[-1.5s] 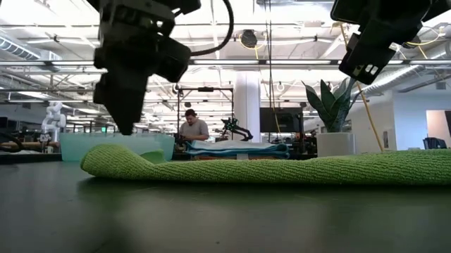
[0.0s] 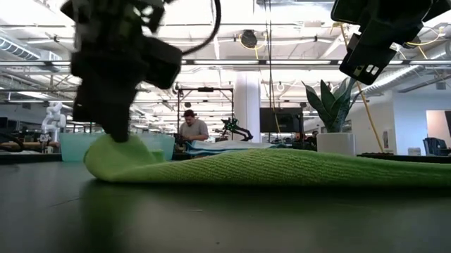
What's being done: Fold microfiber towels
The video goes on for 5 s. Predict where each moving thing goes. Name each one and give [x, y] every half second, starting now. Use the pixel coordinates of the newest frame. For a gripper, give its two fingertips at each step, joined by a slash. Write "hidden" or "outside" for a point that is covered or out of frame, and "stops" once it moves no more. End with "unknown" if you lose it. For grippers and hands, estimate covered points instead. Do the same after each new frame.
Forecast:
green microfiber towel: [276, 167] [258, 163] [240, 159] [211, 141] [229, 181] stops
robot's left gripper: [118, 142]/[119, 141] [57, 103]/[56, 99] [93, 69]/[92, 65] [44, 51]/[42, 48] [33, 91]/[18, 64] [150, 122]/[159, 114] [136, 173]/[139, 173] [121, 140]/[121, 140] [132, 137]/[132, 136] [129, 144]/[129, 144] [102, 155]/[102, 155]
robot's right gripper: [360, 45]/[352, 61] [361, 46]/[353, 62] [371, 69]/[364, 83] [372, 71]/[364, 85] [369, 73]/[362, 86] [345, 68]/[342, 75] [336, 68]/[336, 68] [333, 69]/[333, 70] [328, 72]/[328, 73] stops

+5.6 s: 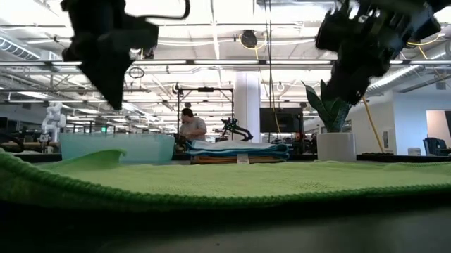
green microfiber towel: [225, 182] [225, 182] [258, 175] [275, 173] stops
robot's left gripper: [116, 112]/[116, 112] [131, 102]/[132, 102] [131, 102]/[132, 102] [137, 105]/[137, 105] [139, 110]/[143, 110] [166, 113]/[172, 112] [167, 117]/[172, 115] [166, 117]/[172, 115] [166, 117]/[172, 115] [181, 122]/[190, 119] [177, 144]/[191, 141]
robot's right gripper: [323, 95]/[323, 95] [317, 165]/[317, 165] [368, 168]/[368, 168] [354, 132]/[354, 132] [372, 140]/[378, 145] [373, 143]/[380, 146] [379, 152]/[385, 156] [376, 162]/[383, 166] [354, 152]/[361, 158] stops

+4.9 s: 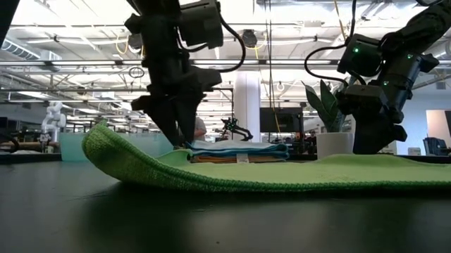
green microfiber towel: [276, 172] [276, 172] [277, 172] [278, 171] [277, 169] [275, 167] [276, 163] [274, 155] [273, 149] [273, 145] [271, 149]
robot's left gripper: [175, 144]/[189, 141] [180, 152]/[193, 150] [178, 156]/[188, 155] [183, 155]/[183, 155] [182, 152]/[182, 152] [177, 135]/[177, 135] [177, 135]/[177, 135] [169, 113]/[169, 113] [154, 103]/[154, 103] [147, 70]/[147, 70] [117, 100]/[117, 100]
robot's right gripper: [355, 153]/[361, 158] [355, 152]/[361, 158] [357, 153]/[361, 157] [360, 156]/[360, 156] [360, 157]/[360, 157] [353, 149]/[353, 149] [347, 121]/[347, 121] [355, 106]/[355, 106] [392, 90]/[392, 90] outside outside

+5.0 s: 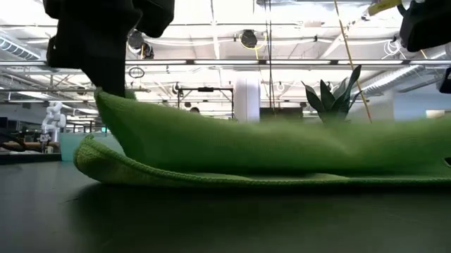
green microfiber towel: [271, 149] [268, 152] [264, 163] [264, 171] [264, 171] [271, 169] [278, 168] [283, 167] [287, 167] stops
robot's left gripper: [117, 100]/[117, 100] [101, 119]/[101, 119] [89, 125]/[96, 117] [129, 124]/[141, 117] [153, 126]/[163, 121] [135, 166]/[142, 168] [144, 167]/[149, 171] [160, 162]/[166, 166] [150, 160]/[156, 163] [167, 110]/[174, 108] [180, 105]/[187, 104]
robot's right gripper: outside outside outside outside outside [434, 151]/[435, 159] [408, 162]/[409, 168] [395, 167]/[397, 172] [391, 171]/[393, 174] [373, 99]/[375, 106] outside

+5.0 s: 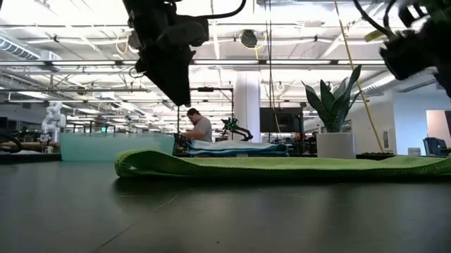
robot's left gripper: [180, 105]/[187, 104] [186, 106]/[192, 105] [189, 105]/[196, 104] stops
robot's right gripper: outside outside [359, 34]/[360, 44] outside [322, 3]/[321, 16] [393, 67]/[396, 73] outside outside outside outside outside

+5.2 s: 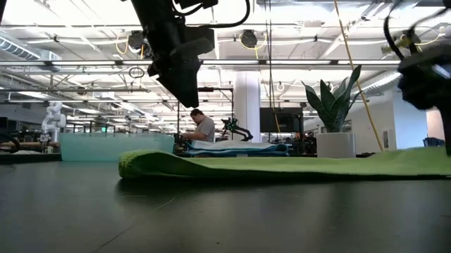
green microfiber towel: [295, 165] [288, 163] [276, 153] [253, 145] [225, 146] [212, 150] [209, 158] [213, 161] [220, 161] stops
robot's left gripper: [190, 107]/[196, 107] [173, 86]/[180, 84] [140, 80]/[146, 80] [115, 82]/[121, 83] [95, 82]/[101, 84] [86, 93]/[92, 95] [86, 93]/[92, 95] [125, 93]/[132, 91] [128, 93]/[135, 91] [146, 95]/[156, 90] [165, 121]/[177, 111]
robot's right gripper: outside [430, 139]/[430, 139] [336, 104]/[336, 104] [266, 91]/[266, 91] [197, 80]/[197, 80] [165, 111]/[165, 111] [137, 82]/[142, 102] [222, 152]/[227, 159] [232, 156]/[237, 163] [262, 106]/[266, 113] [251, 98]/[256, 110]

